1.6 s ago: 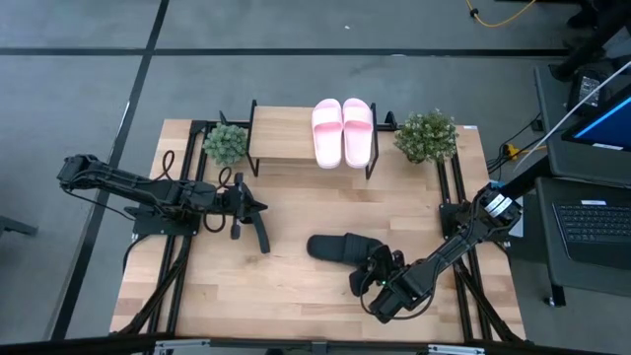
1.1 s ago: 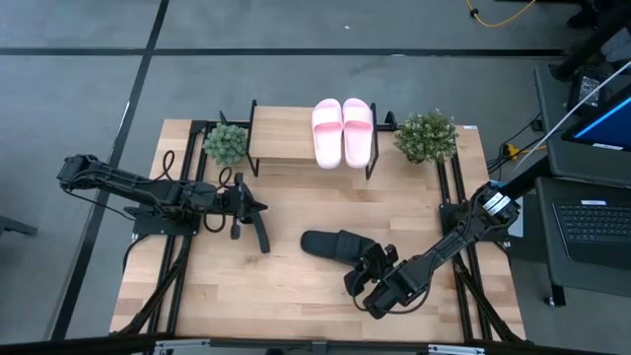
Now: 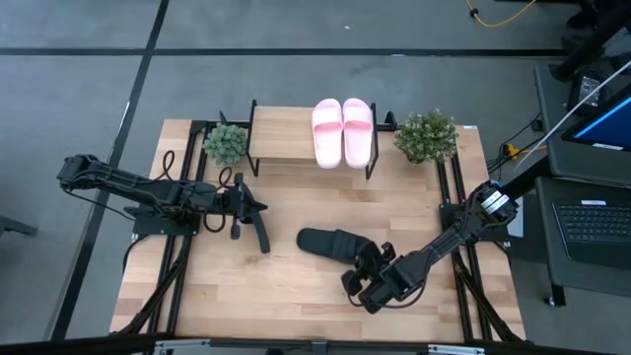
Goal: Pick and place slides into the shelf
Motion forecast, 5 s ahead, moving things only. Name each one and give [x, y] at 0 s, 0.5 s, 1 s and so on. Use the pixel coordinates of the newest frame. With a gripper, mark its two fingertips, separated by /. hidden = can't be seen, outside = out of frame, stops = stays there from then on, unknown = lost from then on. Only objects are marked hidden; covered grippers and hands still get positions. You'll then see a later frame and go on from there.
black slide sandal: [335, 246] [336, 246] [337, 247] [337, 248] [338, 247] [338, 246] [339, 244] [343, 245] [328, 243] [311, 239] [299, 234]
robot's right gripper: [352, 259]/[352, 259] [353, 265]/[353, 265] [356, 269]/[356, 269] [350, 266]/[357, 263] [345, 265]/[353, 262] [340, 261]/[348, 258] [345, 258]/[345, 258] [346, 265]/[347, 264] [336, 260]/[337, 260] [320, 257]/[320, 256] [311, 247]/[311, 247]

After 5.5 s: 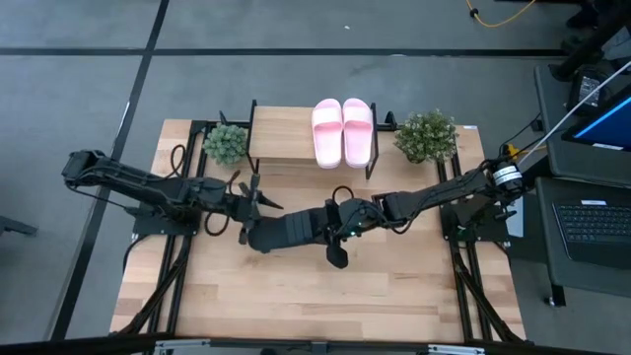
black slide sandal: [290, 231] [292, 235] [291, 235] [290, 235] [290, 236] [290, 235] [290, 234] [289, 234] [286, 231] [278, 219] [276, 196]
robot's left gripper: [284, 209]/[282, 219] [292, 212]/[289, 222] [284, 215]/[281, 224] [286, 218]/[283, 227] [289, 219]/[286, 228] [293, 216]/[290, 226] [292, 220]/[291, 223] [291, 222]/[291, 222] [290, 218]/[290, 218] [282, 209]/[282, 209] [278, 181]/[278, 181]
robot's right gripper: [307, 241]/[307, 241] [309, 245]/[309, 245] [308, 246]/[308, 245] [308, 246]/[308, 245] [308, 246]/[307, 245] [307, 246]/[307, 245] [307, 246]/[307, 245] [307, 246]/[307, 245] [307, 246]/[307, 239] [310, 243]/[310, 229] [315, 233]/[315, 233]

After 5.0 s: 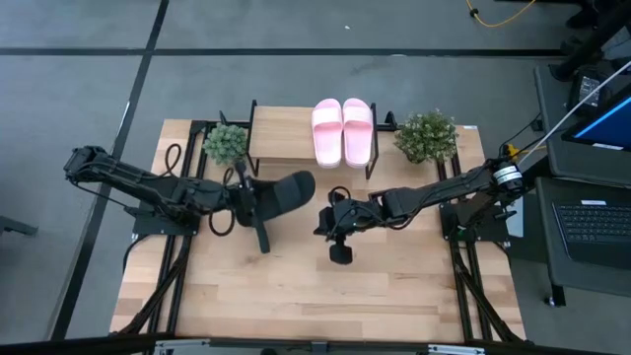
black slide sandal: [276, 197] [276, 173] [278, 150] [283, 142] [288, 134] [292, 127] stops
robot's left gripper: [278, 183]/[278, 183] [270, 156]/[270, 156] [266, 132]/[266, 132] [281, 116]/[281, 116] [275, 112]/[275, 112] [279, 114]/[279, 114] stops
robot's right gripper: [315, 234]/[314, 233] [327, 229]/[327, 229] [332, 233]/[332, 233] [330, 239]/[330, 239] stops

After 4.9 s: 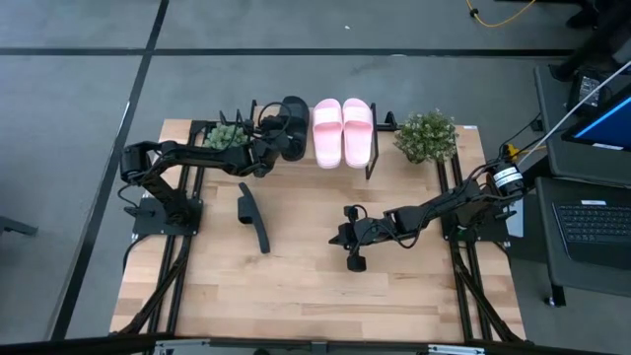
robot's left gripper: [280, 116]/[280, 116] [282, 117]/[282, 117] [287, 117]/[287, 117] [291, 118]/[291, 119] [291, 119]/[294, 120] [289, 120]/[297, 123] [291, 121]/[299, 126] [289, 121]/[297, 128] [262, 130]/[270, 137] [256, 159]/[264, 167] [262, 204]/[266, 210]

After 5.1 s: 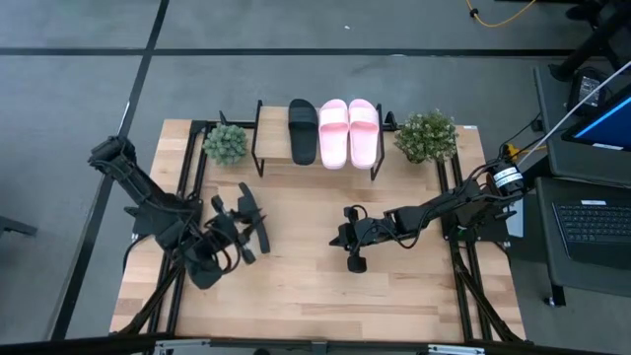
robot's left gripper: [262, 210]/[265, 215] [265, 221]/[265, 221] [259, 247]/[259, 248] [260, 274]/[260, 274] [250, 266]/[250, 266] [245, 262]/[245, 262] [244, 256]/[244, 256] [242, 252]/[247, 258] [234, 238]/[241, 243] [240, 233]/[246, 238] [237, 226]/[244, 230]

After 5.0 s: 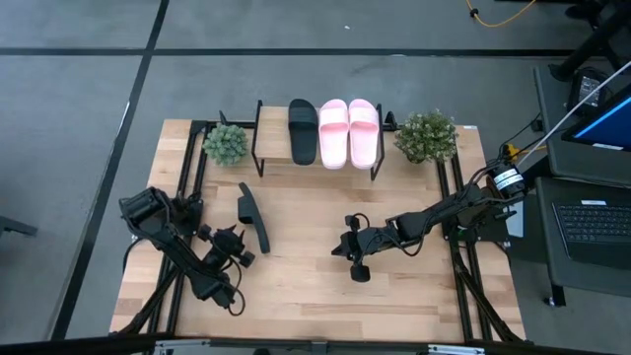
black slide sandal: [253, 217] [254, 217] [254, 217] [257, 218] [259, 222] [263, 226] [273, 217] [284, 181] [282, 141] [273, 123] [273, 123]
robot's left gripper: [237, 226]/[244, 230] [239, 220]/[246, 223] [240, 215]/[247, 218] [243, 216]/[244, 217] [250, 219]/[250, 219] [247, 222]/[247, 222] [261, 208]/[261, 208] [276, 170]/[276, 170] [265, 124]/[265, 124] [263, 110]/[263, 110] [267, 111]/[267, 111]

